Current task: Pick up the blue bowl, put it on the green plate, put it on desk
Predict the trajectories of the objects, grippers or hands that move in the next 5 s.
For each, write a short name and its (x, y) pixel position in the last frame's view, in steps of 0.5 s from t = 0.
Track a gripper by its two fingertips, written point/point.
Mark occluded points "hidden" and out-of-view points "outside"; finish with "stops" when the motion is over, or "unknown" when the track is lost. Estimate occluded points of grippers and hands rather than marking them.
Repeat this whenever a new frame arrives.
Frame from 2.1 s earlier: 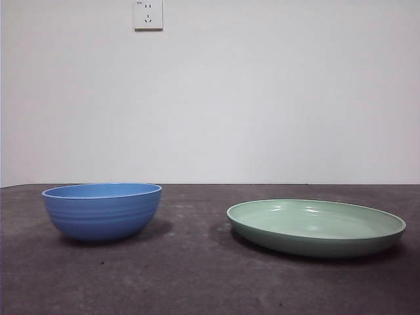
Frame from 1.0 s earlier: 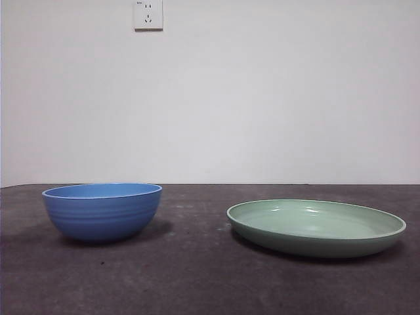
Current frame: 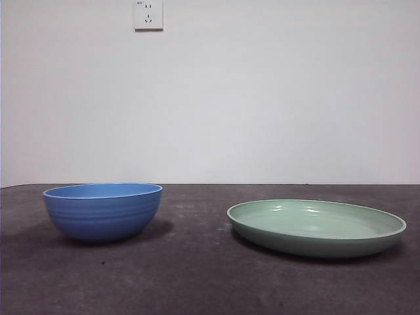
blue bowl: (102, 212) (102, 212) (102, 212) (102, 212) (102, 212) (102, 212) (104, 212) (130, 186) (182, 132) (257, 130) (296, 178)
left gripper: outside (0, 41)/(7, 22) (1, 63)/(20, 44) (17, 117)/(64, 100) (44, 167)/(89, 156) (49, 200)/(90, 194) (55, 204)/(80, 204) (84, 175)/(94, 177) (134, 122)/(145, 123) (204, 126)/(215, 128) (243, 172)/(253, 174)

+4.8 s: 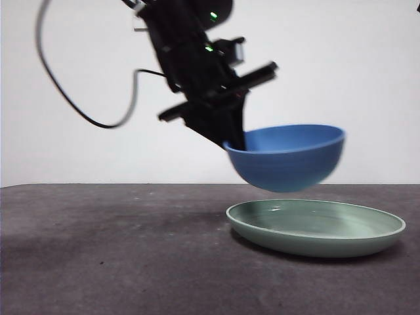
blue bowl: (286, 157) (308, 204) (308, 209) (308, 209) (308, 209) (308, 209) (308, 209) (308, 209) (308, 209) (308, 209) (298, 197)
green plate: (316, 228) (316, 228) (316, 228) (316, 228) (316, 228) (316, 228) (316, 228) (316, 228) (316, 228) (316, 228) (307, 217)
left gripper: (233, 152)/(243, 154) (255, 196)/(265, 198) (250, 200)/(272, 194) (222, 96)/(244, 89) (129, 18)/(148, 5) (79, 49)/(96, 18) (76, 50)/(92, 16) stops
right gripper: outside outside outside outside outside outside outside (407, 128)/(419, 144) (372, 206)/(413, 218) (376, 217)/(397, 222) (369, 210)/(379, 211)

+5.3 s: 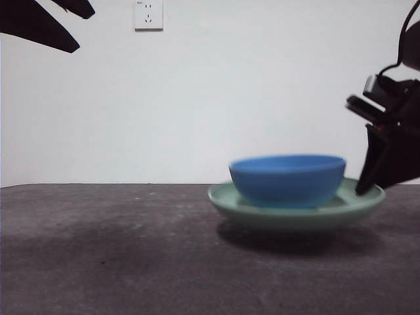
blue bowl: (287, 183) (234, 143) (195, 179) (198, 203) stops
green plate: (297, 204) (239, 162) (199, 197) (201, 221) stops
left gripper: (76, 50)/(92, 16) (77, 49)/(93, 15) (77, 49)/(93, 15) (77, 49)/(93, 15) (77, 49)/(93, 15) (77, 49)/(93, 15) (77, 49)/(93, 15) (82, 37)/(88, 27) (81, 34)/(86, 27) (77, 30)/(83, 22) outside
right gripper: (358, 193)/(368, 194) (303, 159)/(311, 161) (263, 191)/(271, 192) (267, 205)/(282, 208) (289, 139)/(322, 153) (346, 39)/(378, 62) (385, 38)/(411, 67) (400, 49)/(410, 58) (402, 51)/(409, 57) (400, 49)/(408, 56) (397, 46)/(404, 53)

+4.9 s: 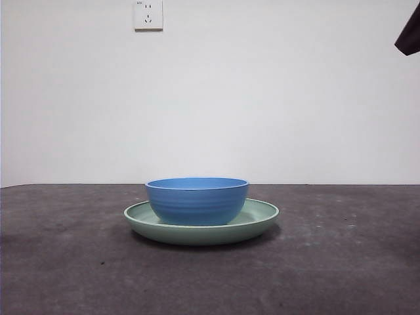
right gripper: (397, 47)/(404, 54) (396, 45)/(403, 53) (396, 45)/(403, 53) (396, 45)/(403, 53) (396, 45)/(403, 53) (399, 40)/(406, 47) (404, 31)/(411, 38) outside outside outside outside

